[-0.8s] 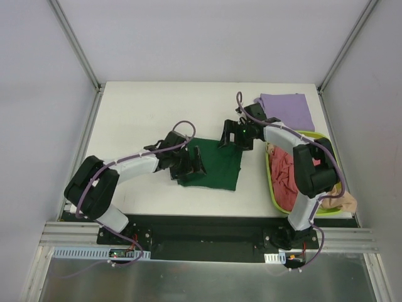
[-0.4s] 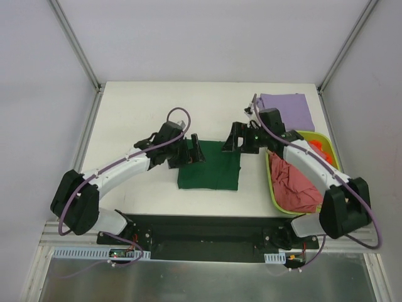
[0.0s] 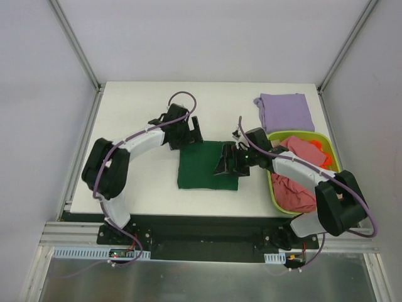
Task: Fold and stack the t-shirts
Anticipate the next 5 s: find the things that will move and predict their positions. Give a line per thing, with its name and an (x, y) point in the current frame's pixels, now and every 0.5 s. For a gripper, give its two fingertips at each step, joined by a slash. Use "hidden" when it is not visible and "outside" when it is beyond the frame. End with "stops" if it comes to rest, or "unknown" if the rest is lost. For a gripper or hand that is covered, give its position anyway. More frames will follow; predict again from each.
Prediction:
dark green t-shirt: (209, 165) (209, 165) (209, 165) (209, 165) (207, 164) (210, 158) (230, 135) (254, 114) (266, 99) (271, 93) (278, 99)
robot's left gripper: (185, 146)/(203, 141) (183, 149)/(201, 144) (147, 149)/(167, 139) (139, 167)/(158, 158) (139, 168)/(159, 159) (139, 167)/(158, 157) (133, 165)/(153, 154) (133, 161)/(153, 151) stops
robot's right gripper: (214, 173)/(228, 175) (218, 173)/(233, 176) (231, 154)/(250, 156) (226, 162)/(244, 165) (226, 163)/(236, 165) (224, 152)/(225, 152) (244, 119)/(244, 119) (268, 94)/(268, 94) (274, 79)/(274, 79) (280, 76)/(280, 76) (292, 83)/(292, 83)

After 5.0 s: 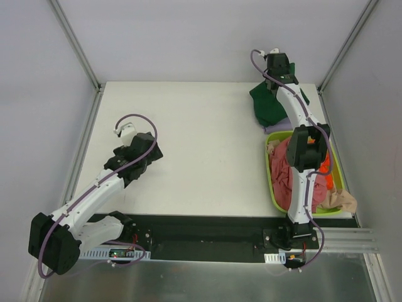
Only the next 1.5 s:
dark green t-shirt: (278, 99) (282, 104) (285, 106) (286, 106)
robot's right gripper: (293, 83)/(293, 83) (302, 93)/(303, 93) (294, 98)/(314, 96) (277, 103)/(299, 108)

